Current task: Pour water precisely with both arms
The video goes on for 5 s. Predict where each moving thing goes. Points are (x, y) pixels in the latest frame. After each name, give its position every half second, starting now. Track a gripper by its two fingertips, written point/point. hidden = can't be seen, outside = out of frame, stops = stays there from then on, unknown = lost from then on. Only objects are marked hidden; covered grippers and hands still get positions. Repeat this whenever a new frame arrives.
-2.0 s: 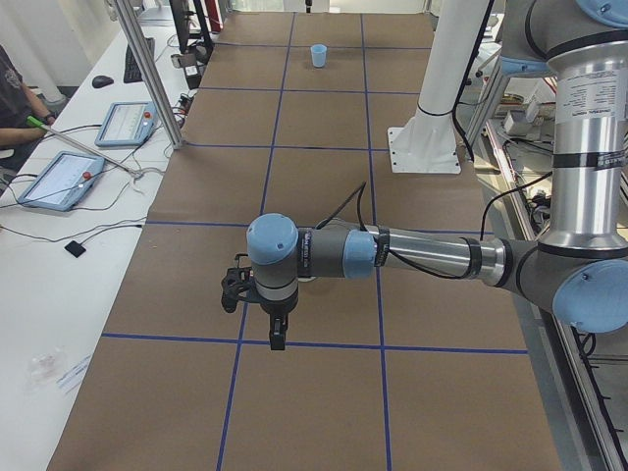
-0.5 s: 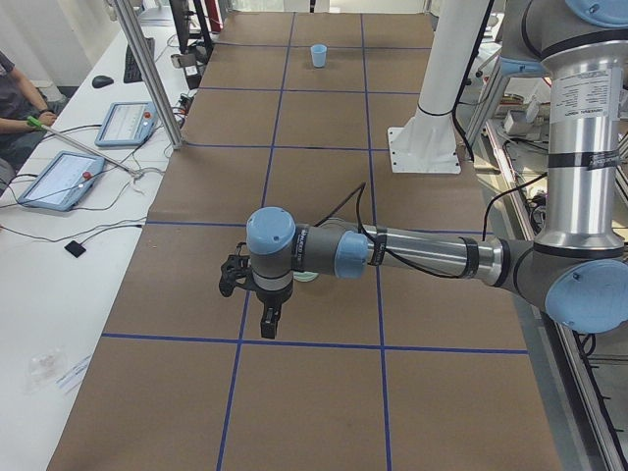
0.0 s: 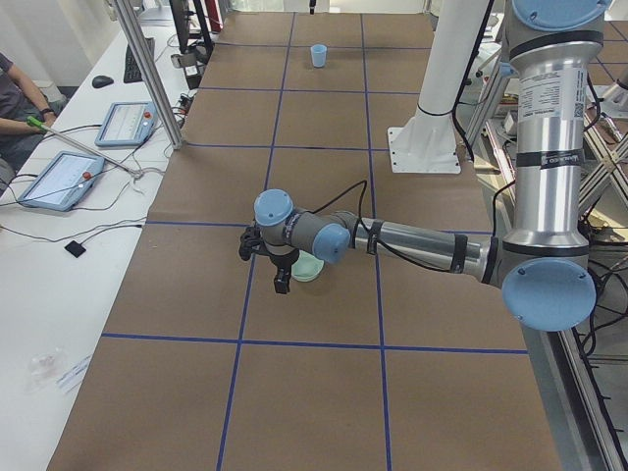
pale green bowl: (307, 268) (307, 268) (307, 268) (307, 268) (299, 244) (285, 209) (278, 170) (286, 146) (303, 141) (311, 139) (312, 140)
robot's left gripper: (287, 289)/(294, 261) (295, 284)/(300, 258) (299, 292)/(304, 268) (301, 282)/(302, 276) (301, 261)/(301, 260) (280, 214)/(280, 214) (273, 177)/(273, 177) (285, 157)/(285, 156) (307, 150)/(307, 149) (315, 149)/(315, 148) (309, 153)/(309, 142)

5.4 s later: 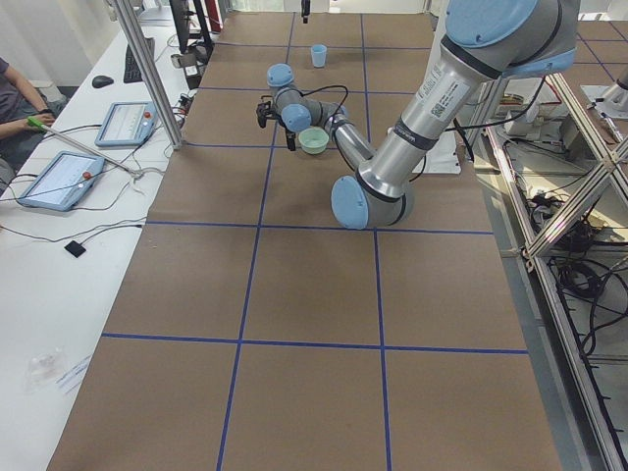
robot's left gripper: (293, 150)/(292, 131) (287, 150)/(286, 131) (278, 150)/(277, 130) (277, 146)/(276, 126) (277, 145)/(275, 125) stops
robot's right gripper: (305, 23)/(303, 17) (321, 30)/(314, 24) (331, 37)/(320, 33) (334, 41)/(323, 35) (333, 43)/(323, 38) (332, 49)/(322, 44) (329, 50)/(320, 44) (329, 54)/(320, 48) (327, 57)/(317, 51) stops

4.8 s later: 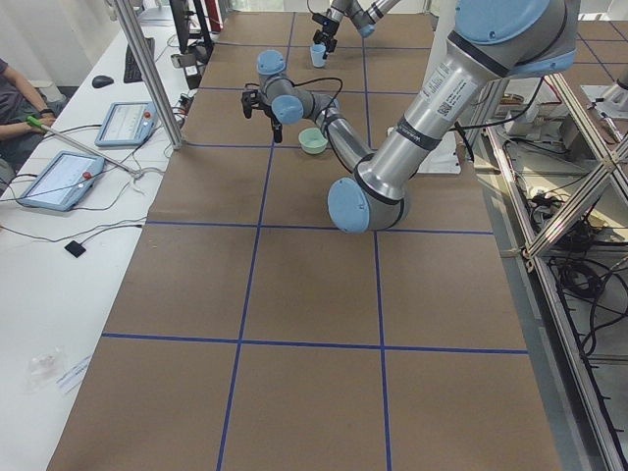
light blue cup: (318, 56) (318, 56) (318, 56) (318, 56) (318, 57) (316, 57) (311, 57) (290, 70) (298, 87) (315, 106) (317, 109)
robot's left gripper: (278, 142)/(276, 122) (278, 140)/(276, 120) (279, 138)/(277, 118) (279, 137)/(277, 116) (280, 133)/(278, 113) (280, 131)/(278, 110) (271, 132)/(270, 111) (249, 169)/(253, 147) (235, 198)/(240, 175) (225, 218)/(232, 195) (224, 222)/(232, 198)
robot's right gripper: (323, 59)/(314, 52) (324, 60)/(313, 53) (324, 59)/(314, 53) (323, 60)/(313, 53) (324, 61)/(314, 55) (320, 62)/(312, 57) (310, 65)/(301, 60) (290, 77)/(282, 71) (305, 104)/(296, 96) (322, 115)/(312, 106) (327, 116)/(315, 107)

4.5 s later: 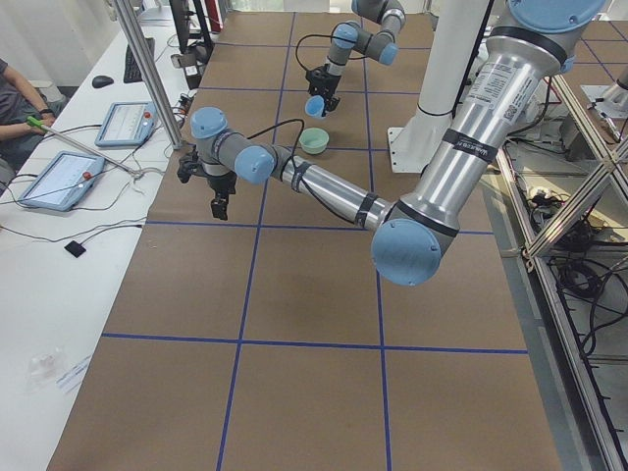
light blue cup: (315, 106) (317, 109) (319, 112) (318, 115) (316, 118) (315, 119) (315, 118) (313, 109) (310, 92) (306, 75) (303, 57)
robot's left gripper: (225, 218)/(232, 194) (224, 222)/(232, 198) (225, 225)/(233, 201) (226, 228)/(234, 204) (227, 229)/(235, 205) (228, 231)/(236, 207) (229, 231)/(236, 207) (228, 228)/(236, 204) (228, 224)/(236, 201) (228, 220)/(236, 197) (228, 219)/(236, 195)
robot's right gripper: (322, 115)/(312, 106) (327, 116)/(315, 107) (328, 119)/(315, 110) (326, 122)/(314, 113) (326, 120)/(312, 111) (325, 118)/(312, 109) (325, 117)/(312, 108) (325, 121)/(314, 110) (320, 108)/(311, 98) (310, 79)/(304, 72) (306, 61)/(302, 55)

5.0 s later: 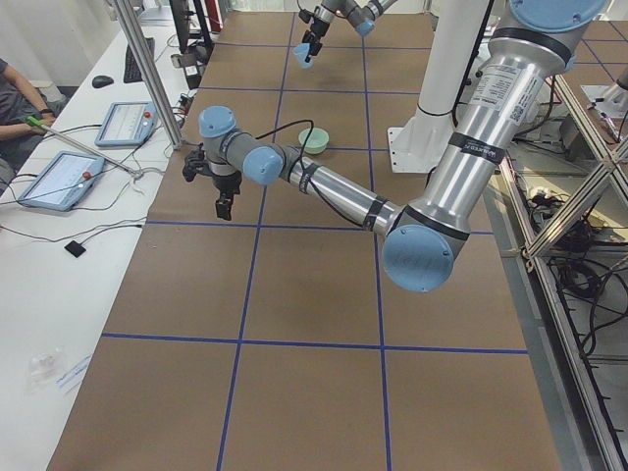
robot's left gripper: (228, 219)/(236, 195) (228, 218)/(237, 194) (228, 219)/(237, 196) (229, 221)/(238, 197) (230, 221)/(238, 198) (230, 221)/(238, 197) (230, 220)/(238, 197) (230, 219)/(238, 196) (236, 210)/(242, 186) (266, 179)/(269, 159) (307, 159)/(308, 141)
robot's right gripper: (307, 60)/(302, 54) (312, 56)/(308, 52) (312, 53)/(308, 48) (309, 55)/(305, 50) (308, 57)/(304, 51) (308, 58)/(304, 52) (312, 56)/(306, 48) (318, 51)/(312, 44) (328, 43)/(322, 36) (322, 29)/(318, 24) (303, 20)/(299, 12)

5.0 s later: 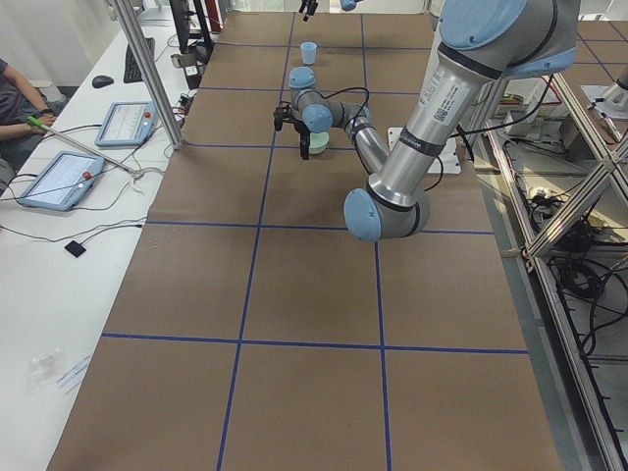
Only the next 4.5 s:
pale green bowl: (313, 141) (313, 141) (313, 141) (310, 139) (306, 145) (309, 192) (311, 238) (311, 256) (310, 264) (309, 272)
robot's left gripper: (308, 158)/(309, 141) (313, 155)/(314, 139) (314, 155)/(315, 146) (314, 151)/(314, 150) (301, 146)/(301, 146) (298, 191)/(298, 190) (302, 249)/(302, 248) (306, 275)/(306, 275) (304, 280)/(305, 280) (301, 285)/(304, 276)
robot's right gripper: (302, 19)/(298, 12) (295, 17)/(291, 8) (295, 17)/(291, 9) (296, 17)/(292, 9) (292, 18)/(288, 10) (286, 21)/(281, 13) (287, 28)/(282, 20) stops

